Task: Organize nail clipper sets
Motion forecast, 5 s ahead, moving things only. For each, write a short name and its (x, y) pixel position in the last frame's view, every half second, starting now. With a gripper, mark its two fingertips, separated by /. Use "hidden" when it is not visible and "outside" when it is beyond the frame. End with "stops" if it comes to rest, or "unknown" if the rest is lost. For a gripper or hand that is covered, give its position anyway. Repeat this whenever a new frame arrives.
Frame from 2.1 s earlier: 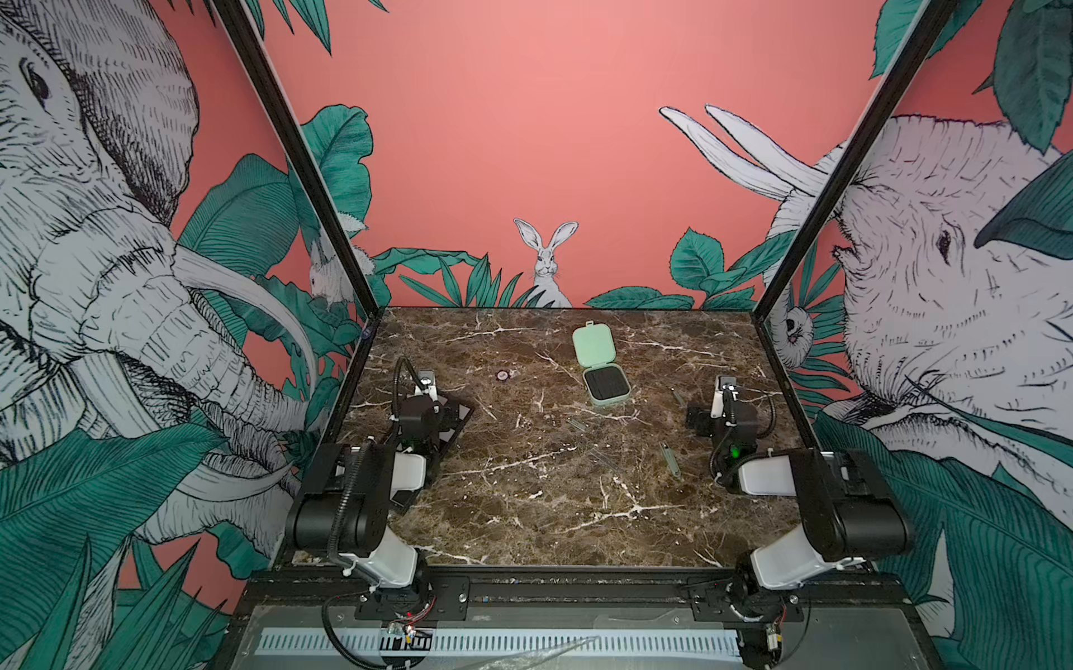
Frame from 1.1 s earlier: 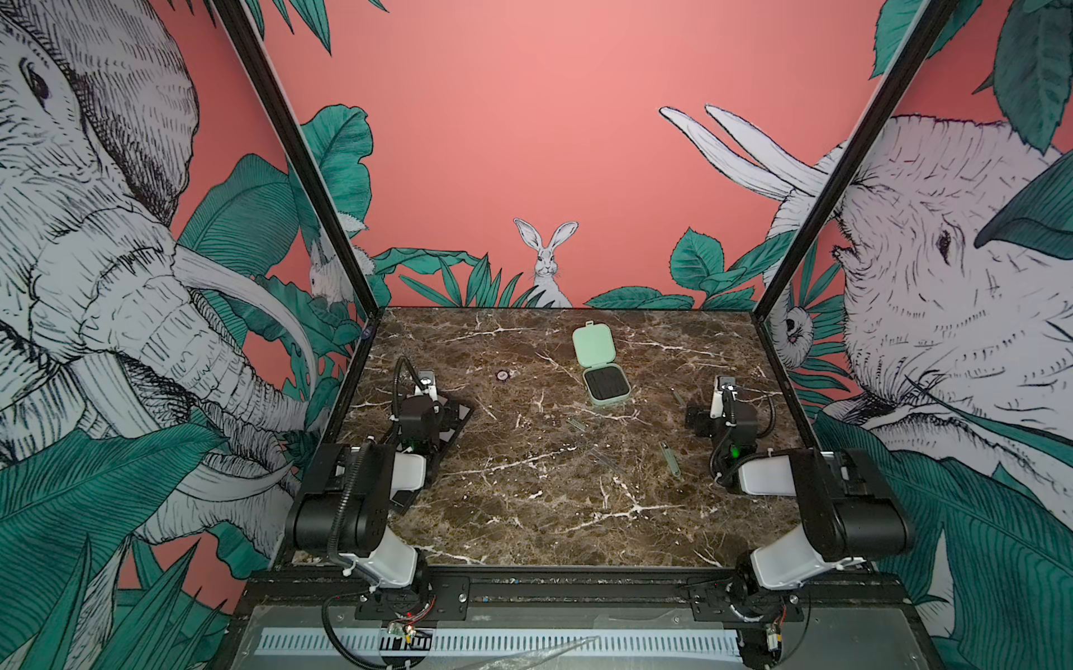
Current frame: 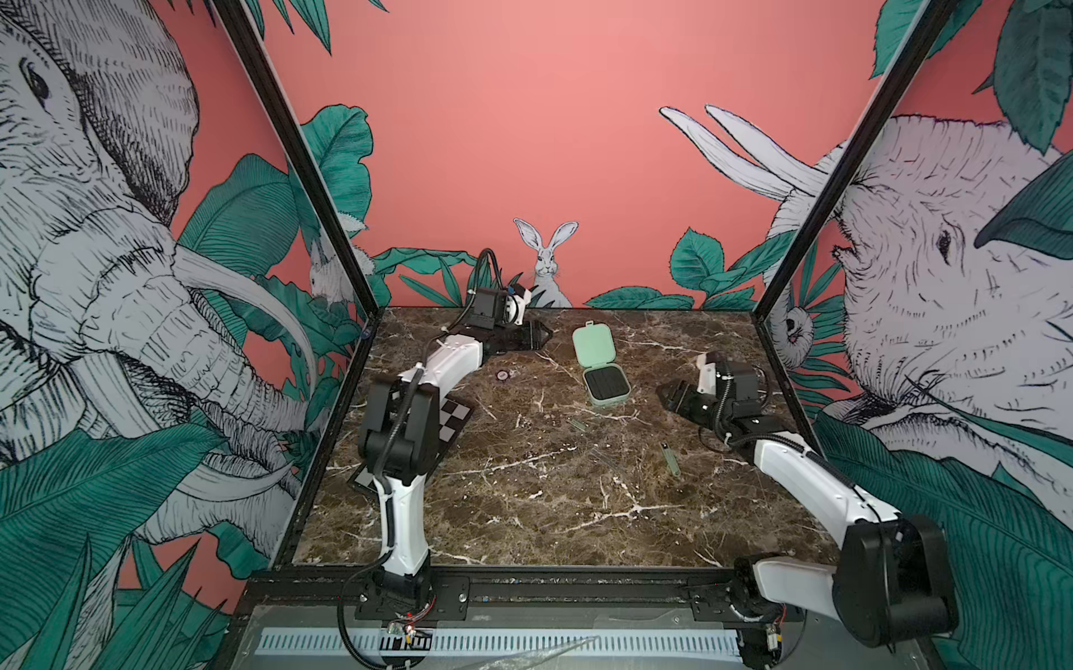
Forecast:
mint green hinged manicure case: (600, 365) (600, 365) (601, 365) (597, 363) (570, 354) (534, 398) (517, 455) (516, 464) stops
flat metal nail file: (607, 451) (607, 451) (607, 451) (607, 451) (607, 451) (607, 451) hidden hidden hidden hidden (574, 428)
robot's left gripper: (534, 334)/(550, 333) (562, 345)/(576, 344) (572, 339)/(582, 338) (588, 337)/(588, 337) (568, 340)/(569, 339) (505, 375)/(506, 375) (483, 435)/(484, 435) (471, 440)/(486, 435) (461, 434)/(479, 429) (536, 427)/(546, 422) (566, 422)/(574, 418)
robot's right gripper: (658, 388)/(676, 399) (630, 395)/(649, 404) (627, 386)/(645, 395) (626, 391)/(643, 401) (625, 399)/(642, 405) (603, 446)/(624, 441) (602, 465)/(621, 455) (603, 467)/(613, 462) (604, 466)/(608, 464) (593, 445)/(597, 444) (576, 435)/(580, 434)

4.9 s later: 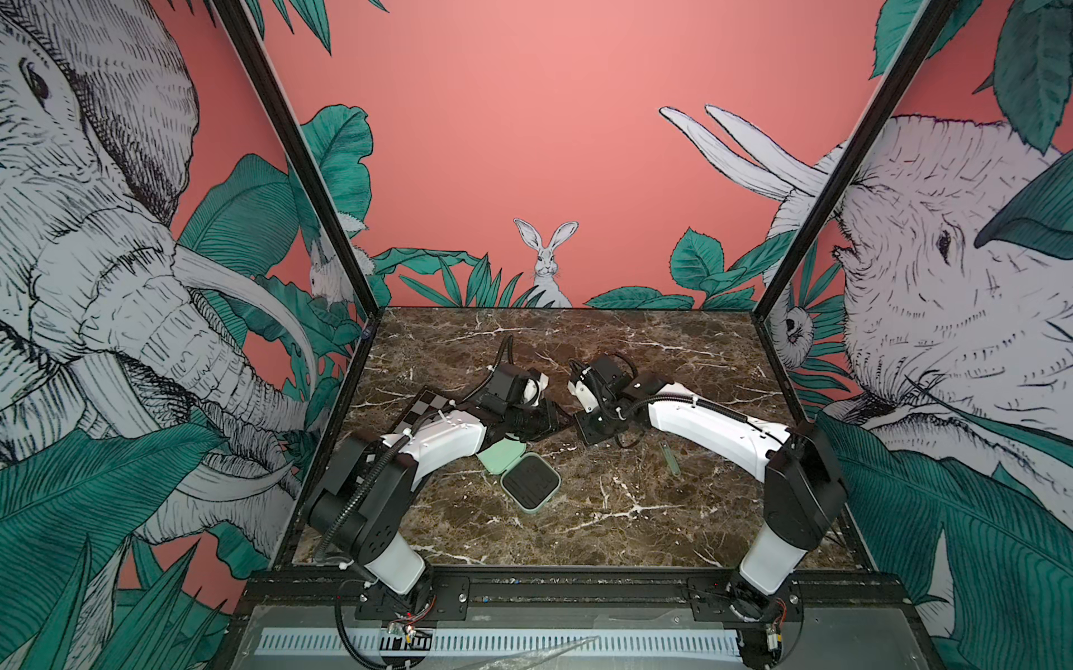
flat metal nail file: (575, 429) (570, 424) (563, 413) (556, 393) stops
robot's left gripper: (564, 425)/(573, 421) (574, 415)/(576, 414) (571, 402)/(572, 402) (559, 365)/(559, 365) stops
robot's right gripper: (577, 436)/(581, 435) (571, 435)/(575, 434) (569, 430)/(585, 425) (570, 400)/(575, 399) (561, 393)/(563, 392) (556, 389)/(558, 389) stops

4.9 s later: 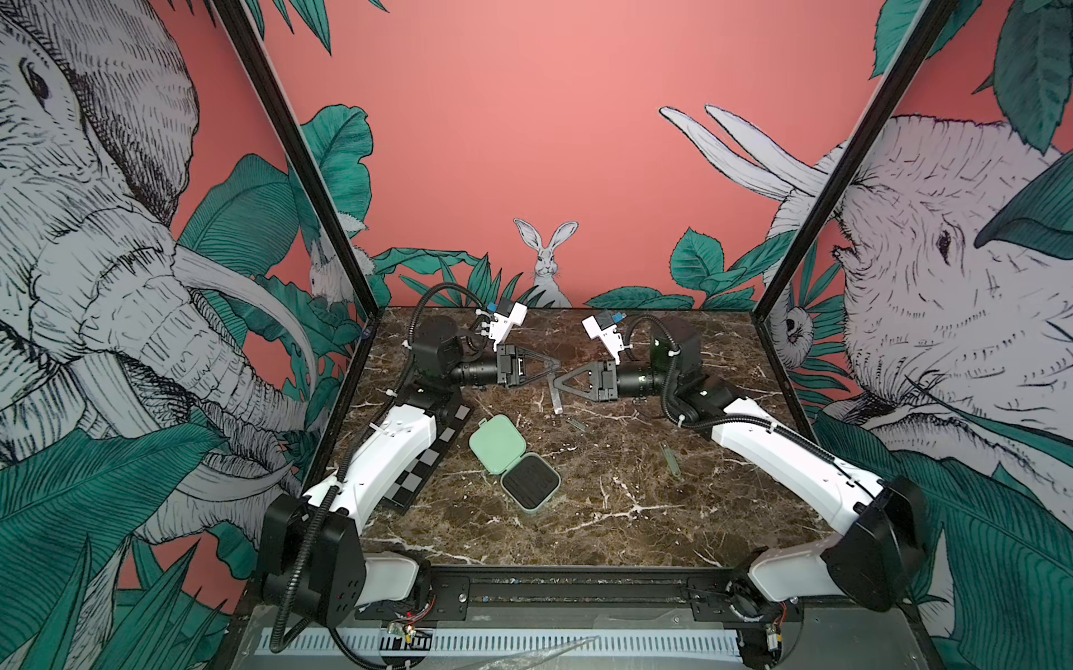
robot's left gripper: (558, 365)/(558, 365) (546, 362)/(554, 353) (429, 418)/(465, 405) (444, 456)/(470, 439) stops
robot's right gripper: (555, 386)/(555, 386) (556, 389)/(556, 389) (543, 447)/(543, 447) (525, 478)/(525, 478) (520, 482)/(520, 482) stops

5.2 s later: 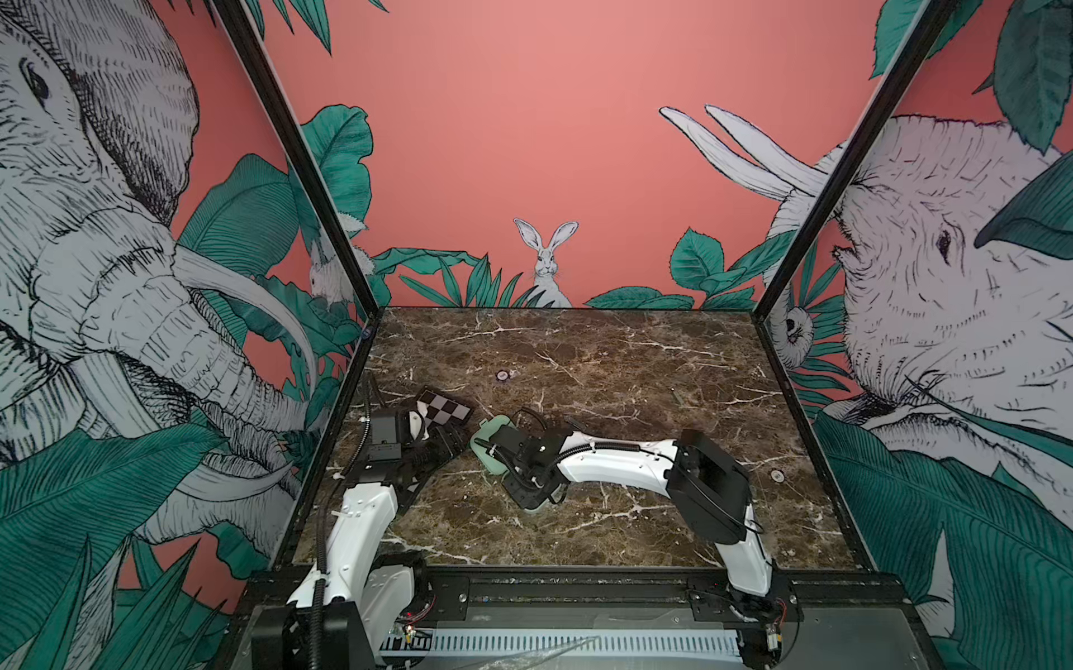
large green nail clipper: hidden hidden hidden hidden (671, 461) (670, 461) (653, 459) (579, 458) (539, 478) (533, 479) (531, 483)
robot's right gripper: (520, 490)/(520, 490) (517, 489)/(517, 489) (517, 488)/(517, 488) (513, 471)/(525, 462) (642, 431)/(666, 430) (660, 450)/(676, 451) (660, 453)/(665, 454) (554, 447)/(558, 445) (522, 473)/(525, 469) stops

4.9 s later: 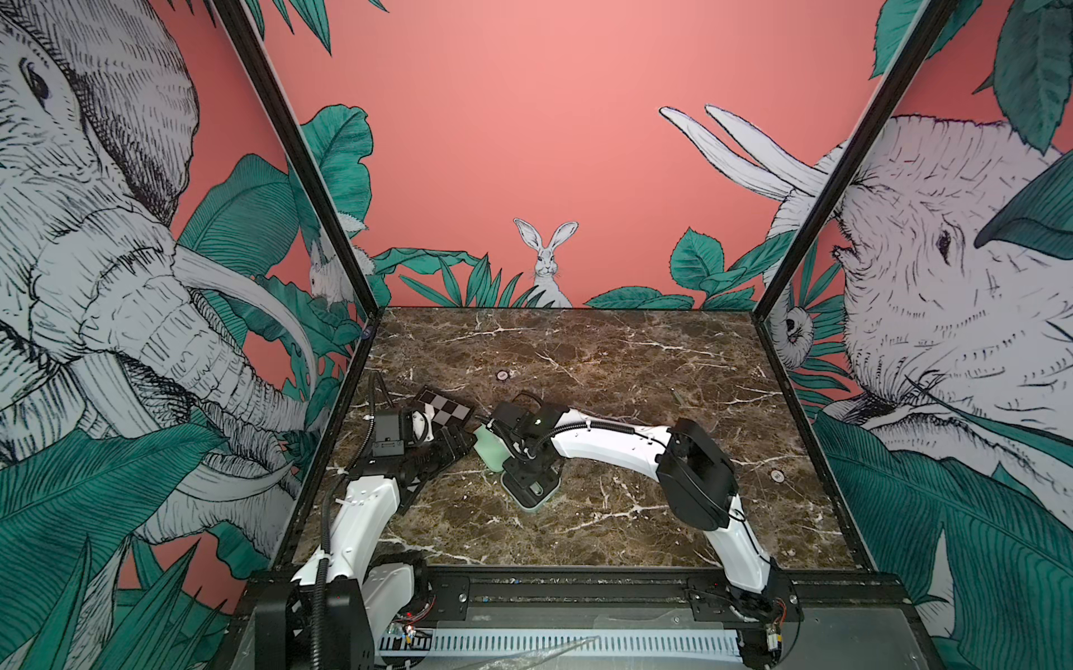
small green nail clipper: hidden hidden hidden hidden hidden (577, 425) (577, 425) (577, 425) (577, 425) (573, 429) (551, 454)
robot's right gripper: (520, 478)/(524, 475) (521, 480)/(525, 477) (520, 481)/(527, 475) (520, 477)/(530, 469) (542, 444)/(555, 437) (592, 410)/(612, 404) (594, 407)/(614, 400) (561, 424)/(576, 414) (564, 422)/(573, 416) (566, 420)/(568, 419) (532, 451)/(535, 450)

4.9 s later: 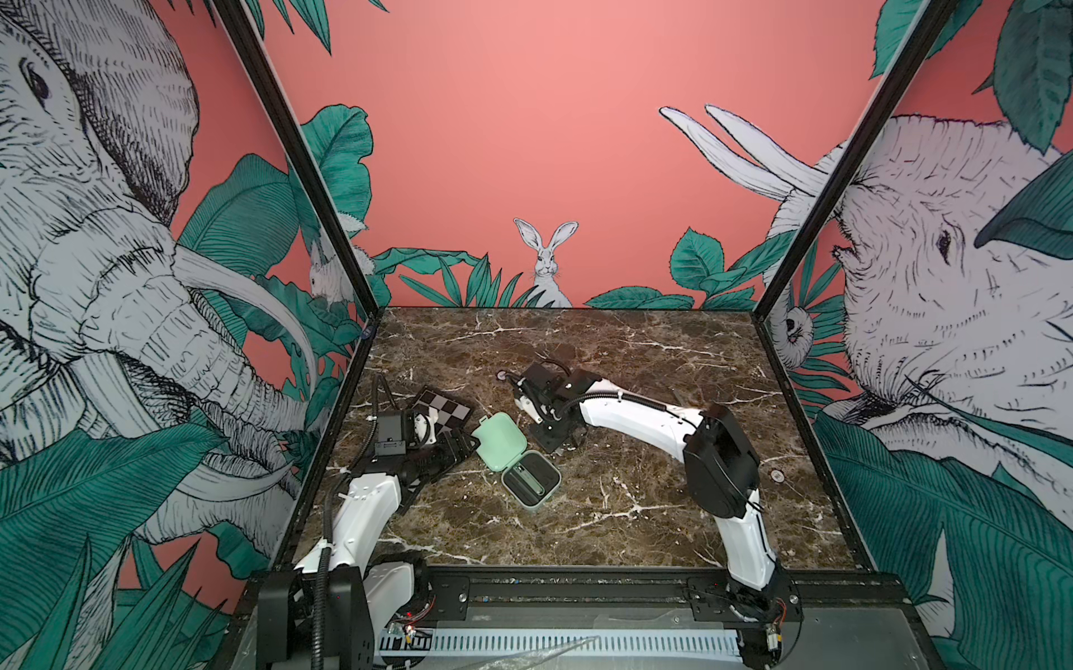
small green nail clipper: (555, 449) (542, 470) stops
thin green manicure tool: (676, 397) (676, 397) (676, 397) (676, 397) (676, 397) (676, 397) (676, 397) (676, 397) (676, 397) (674, 399) (588, 434)
robot's right gripper: (545, 440)/(548, 439) (528, 466)/(530, 464) (529, 470)/(531, 469) (527, 472)/(534, 467) (527, 470)/(537, 462) (533, 443)/(548, 432) (650, 398)/(675, 397) (667, 390)/(681, 391) (667, 391)/(678, 391) (669, 392)/(672, 392) (580, 419)/(583, 418)

